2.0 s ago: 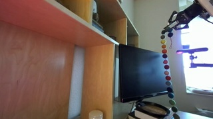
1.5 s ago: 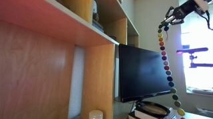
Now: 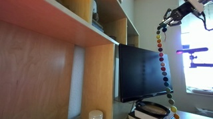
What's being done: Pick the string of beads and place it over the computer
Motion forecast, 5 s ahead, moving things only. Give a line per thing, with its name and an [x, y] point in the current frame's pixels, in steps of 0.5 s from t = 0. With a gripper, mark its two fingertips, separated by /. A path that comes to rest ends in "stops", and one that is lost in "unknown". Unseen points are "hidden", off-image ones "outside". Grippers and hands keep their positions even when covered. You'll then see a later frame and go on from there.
string of colorful beads: [164, 74] [166, 72] [163, 73] [163, 76] [163, 78] [165, 79] [164, 80] [168, 99] [175, 112] [178, 117] [178, 117]
gripper: [161, 28]/[159, 25] [161, 25]/[159, 23] [158, 23]/[157, 21] [155, 27]/[154, 26] [154, 30]/[153, 29] [152, 33]/[151, 32] [152, 34]/[150, 32] [155, 34]/[149, 30] [155, 32]/[149, 27] [154, 30]/[148, 25] [154, 30]/[148, 25]

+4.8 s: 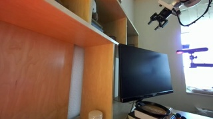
gripper: [154, 30]/[148, 25] [155, 33]/[148, 28] [155, 43]/[146, 38] [159, 48]/[148, 44] [163, 45]/[153, 40] [170, 47]/[159, 42] [172, 54]/[160, 52] [176, 61]/[163, 61] [174, 64]/[161, 65] [174, 64]/[161, 66] [175, 67]/[162, 69]

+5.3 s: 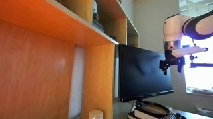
gripper: [178, 72]/[165, 75] [185, 78]/[172, 81] [194, 84]/[180, 87] [198, 91]/[185, 93] [201, 106]/[191, 111] [197, 103]/[187, 108] [197, 103]/[189, 109] [199, 105]/[193, 112] [201, 107]/[195, 114] outside outside

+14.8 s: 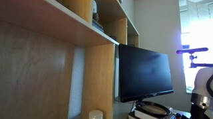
string of colorful beads: [178, 117] [178, 117] [174, 115] [170, 113] [167, 106] [170, 105] [168, 99] [164, 92] [166, 91] [169, 91] [170, 91]
gripper: outside outside outside [172, 111]/[170, 110] [167, 94]/[164, 93] [170, 93]/[167, 92] [166, 80]/[164, 79] [162, 63]/[160, 62] [163, 53]/[162, 52] [173, 67]/[172, 66] [169, 65]/[168, 63]

